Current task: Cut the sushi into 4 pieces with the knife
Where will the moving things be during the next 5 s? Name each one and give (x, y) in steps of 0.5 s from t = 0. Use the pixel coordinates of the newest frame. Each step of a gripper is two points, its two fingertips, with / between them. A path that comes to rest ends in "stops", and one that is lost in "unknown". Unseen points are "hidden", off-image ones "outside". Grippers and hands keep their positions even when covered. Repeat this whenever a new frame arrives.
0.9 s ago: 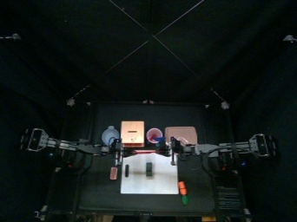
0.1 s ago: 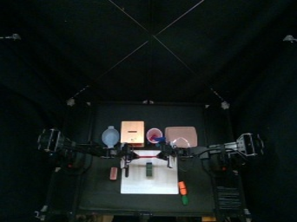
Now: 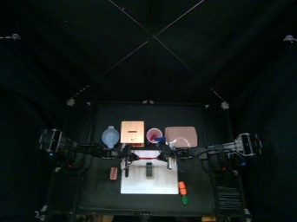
red knife: (148, 159) (148, 163) (149, 164) (149, 164) (149, 164) (149, 163) (149, 161) (149, 164) (149, 166) (149, 167) (149, 170)
sushi roll piece: (149, 165) (149, 165) (149, 165) (149, 165) (149, 164) (149, 163) (149, 159) stops
left gripper: (140, 158)/(140, 159) (141, 162)/(141, 164) (141, 163)/(141, 165) (141, 164)/(141, 166) (142, 164)/(142, 166) (142, 163)/(142, 165) (142, 160)/(142, 162) (142, 163)/(142, 165) (142, 165)/(142, 167) (142, 166)/(142, 168) (143, 169)/(143, 171)
right gripper: (156, 158)/(156, 159) (157, 162)/(157, 164) (157, 163)/(157, 165) (157, 163)/(157, 165) (157, 163)/(157, 165) (157, 162)/(157, 164) (158, 159)/(158, 161) (158, 163)/(158, 165) (158, 165)/(158, 167) (158, 166)/(158, 168) (158, 168)/(158, 170)

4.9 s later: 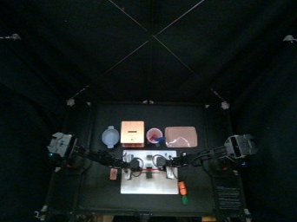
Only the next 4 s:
red knife: (149, 170) (149, 170) (150, 168) (150, 166) (149, 168) (149, 171) (149, 173) (150, 176) (150, 178)
left gripper: (142, 169)/(142, 171) (143, 168)/(143, 170) (143, 167)/(143, 169) (144, 165)/(144, 167) (143, 167)/(143, 169) (142, 171)/(142, 173) (143, 173)/(143, 175) (144, 176)/(144, 177) (144, 178)/(144, 179)
right gripper: (158, 168)/(158, 170) (158, 168)/(158, 170) (158, 167)/(158, 169) (158, 164)/(158, 166) (157, 167)/(157, 169) (157, 170)/(157, 172) (157, 172)/(157, 174) (158, 174)/(158, 175) (158, 175)/(158, 177)

